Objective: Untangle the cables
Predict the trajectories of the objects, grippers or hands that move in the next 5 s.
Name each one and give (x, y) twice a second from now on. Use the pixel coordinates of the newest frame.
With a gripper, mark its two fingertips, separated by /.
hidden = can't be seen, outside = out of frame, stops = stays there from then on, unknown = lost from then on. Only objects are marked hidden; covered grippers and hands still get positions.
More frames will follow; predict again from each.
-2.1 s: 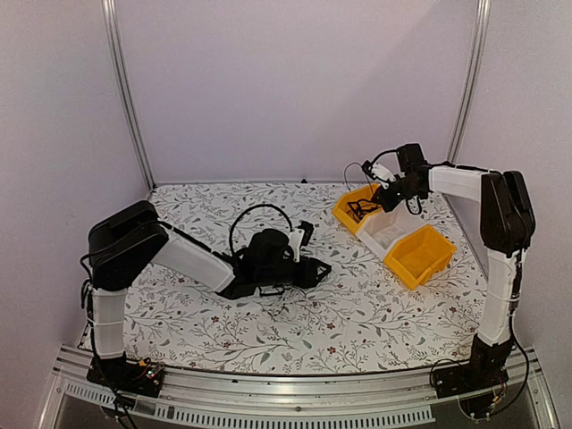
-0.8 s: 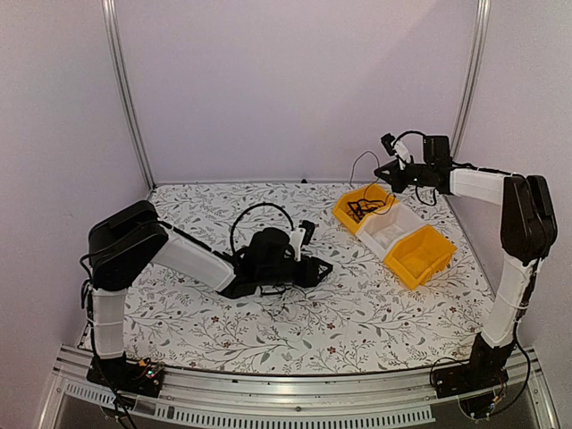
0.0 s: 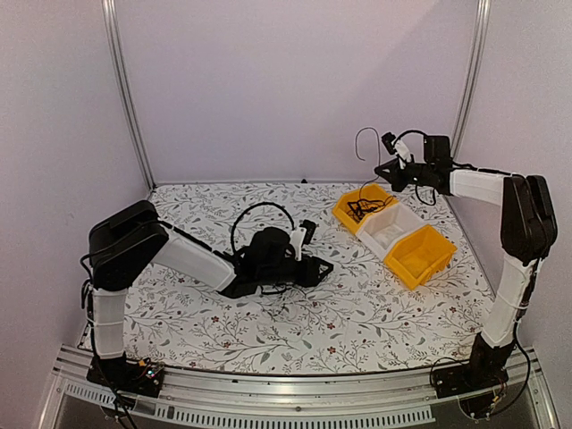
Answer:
thin black cable: (371, 175) (370, 188) (367, 194) (364, 199) (361, 204) (365, 203) (371, 199) (371, 199) (370, 199) stops
robot's right gripper: (377, 171)/(377, 170) (378, 189)/(378, 189) (382, 198)/(382, 198) (386, 196)/(386, 196) (379, 198)/(379, 198) (381, 183)/(381, 183) (392, 191)/(386, 181) (392, 180)/(390, 166) (390, 220)/(393, 206) (388, 221)/(391, 214) (384, 204)/(384, 203)

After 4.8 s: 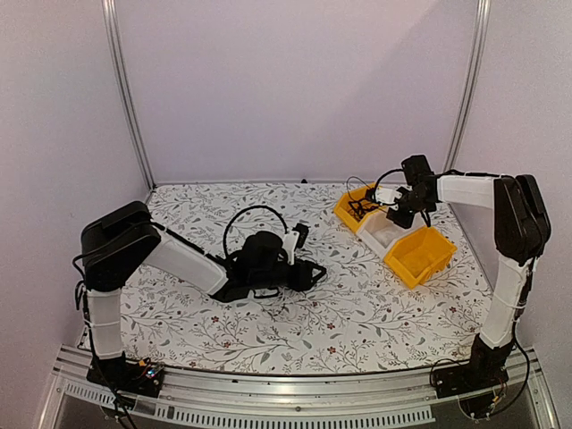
robot's left gripper: (313, 268)/(325, 272) (314, 268)/(326, 272) (314, 263)/(327, 266) (323, 196)/(337, 197) (326, 196)/(340, 196) (331, 183)/(346, 182) (334, 197)/(350, 196) (342, 187)/(354, 188) (321, 189)/(334, 190) (295, 210)/(311, 215) (281, 207)/(298, 212)
robot's right gripper: (388, 216)/(388, 216) (375, 188)/(375, 188) (370, 205)/(373, 196) (378, 188)/(386, 173) (399, 216)/(412, 204) (399, 215)/(412, 204) (399, 215)/(411, 204) (399, 215)/(410, 204) (398, 211)/(409, 201) (364, 178)/(375, 167) (353, 185)/(362, 175)

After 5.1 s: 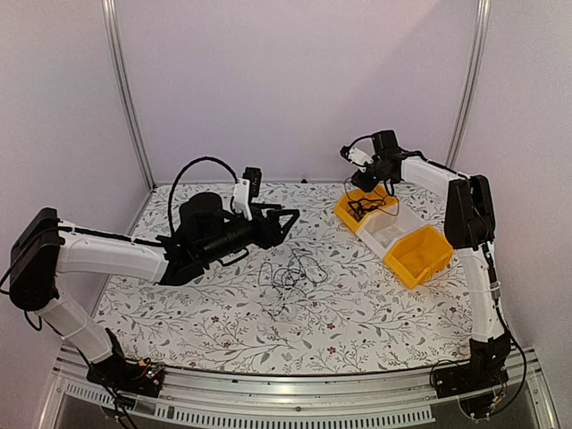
thin black cable: (371, 198) (371, 198) (370, 204) (371, 204) (371, 204) (373, 207) (377, 211) (377, 212) (374, 210) stops
yellow bin: (420, 256) (420, 256) (420, 256) (420, 256) (420, 257) (419, 260) (417, 266) stops
robot's left gripper: (281, 209)/(299, 214) (282, 211)/(300, 216) (283, 221)/(300, 226) (281, 227)/(298, 232) (279, 231)/(296, 236) (280, 232)/(298, 237) (282, 235)/(299, 240) (284, 240)/(301, 245) (287, 242)/(304, 247) stops
robot's right gripper: (353, 183)/(361, 173) (355, 180)/(356, 177) (362, 189)/(362, 189) (368, 195)/(368, 195) (368, 200)/(368, 200) (369, 203)/(369, 202) (376, 207)/(378, 197) (387, 210)/(390, 200) (387, 226)/(390, 215) (389, 223)/(392, 212) (387, 231)/(390, 222)

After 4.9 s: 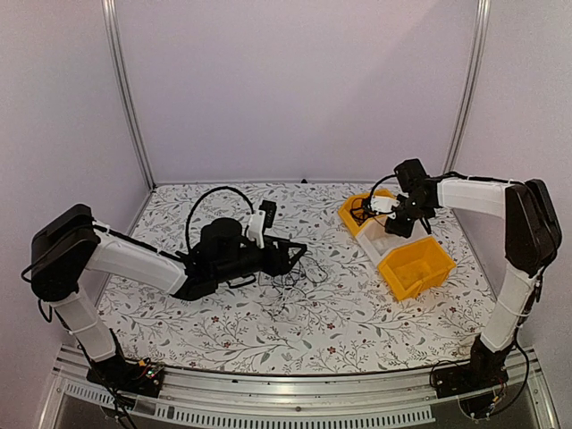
robot's left gripper: (290, 243)/(306, 248) (290, 243)/(306, 249) (290, 246)/(306, 251) (290, 246)/(306, 251) (287, 249)/(304, 255) (270, 244)/(289, 249) (254, 251)/(270, 256) (262, 263)/(270, 267) (264, 237)/(265, 238) (237, 201)/(249, 206) (241, 262)/(253, 264)
robot's right gripper: (387, 231)/(390, 222) (387, 226)/(387, 225) (381, 203)/(381, 203) (373, 209)/(373, 209) (370, 215)/(373, 208) (377, 202)/(385, 188) (357, 230)/(362, 218) (356, 237)/(360, 226) (344, 233)/(347, 221) (282, 219)/(284, 202) (286, 256)/(290, 241)

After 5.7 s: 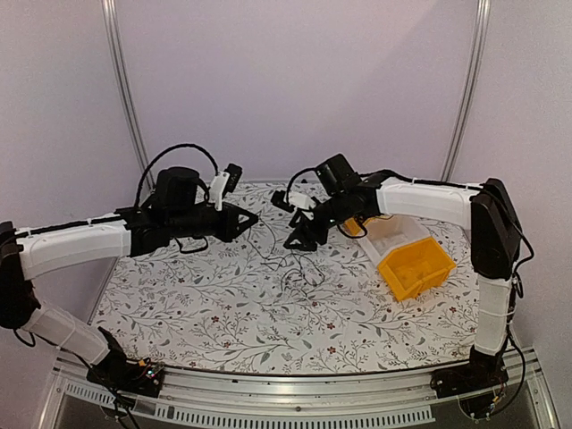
long thin black cable: (284, 256) (276, 246) (276, 246) (287, 224) (307, 186) (348, 171) (388, 157) (374, 161) (375, 139) (405, 125) (396, 130)
short thin dark cable: (293, 281) (293, 279) (293, 279) (293, 279) (294, 278) (297, 279) (322, 290) (323, 289) (322, 284) (319, 277) (318, 274)
robot's left gripper: (256, 220)/(257, 220) (264, 205)/(265, 205) (268, 206)/(269, 207) (281, 237)/(287, 239) (283, 260)/(289, 260) (272, 250)/(282, 252) (263, 256)/(272, 256) (309, 247)/(324, 260) (321, 240)/(338, 244) (293, 235)/(309, 234) (268, 236)/(283, 233)
robot's right gripper: (285, 246)/(291, 226) (274, 202)/(279, 177) (273, 207)/(273, 206) (279, 181)/(279, 181) (328, 66)/(328, 66) (388, 75)/(389, 75) outside (402, 49)/(402, 49) (412, 23)/(412, 23) outside outside

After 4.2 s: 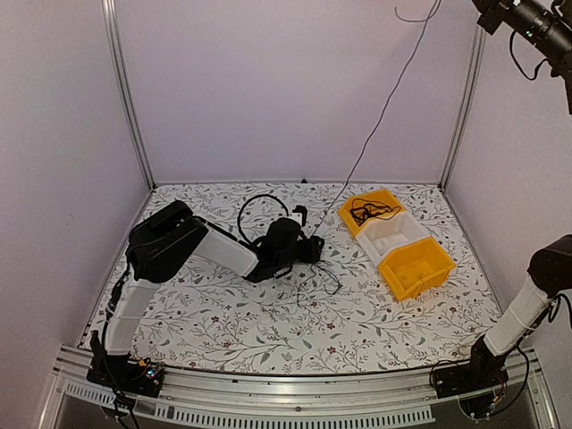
long thin black cable: (382, 119) (420, 130) (380, 130) (367, 197) (369, 226) (365, 228) (368, 228) (366, 227) (367, 223) (368, 222) (359, 248)
robot's left gripper: (305, 240)/(322, 241) (291, 235)/(307, 234) (260, 238)/(270, 236) (281, 216)/(289, 217) (317, 187)/(325, 191) (334, 185)/(342, 189) (334, 182)/(341, 184) (333, 181)/(341, 182) (331, 185)/(339, 185) (316, 226)/(327, 228) (302, 242)/(313, 245)
robot's right gripper: outside outside outside (422, 154)/(422, 154) (415, 195)/(415, 194) (400, 211)/(410, 202) (348, 227)/(352, 207) (330, 234)/(336, 217) (329, 220)/(329, 219) (382, 181)/(382, 181) (402, 204)/(406, 197)

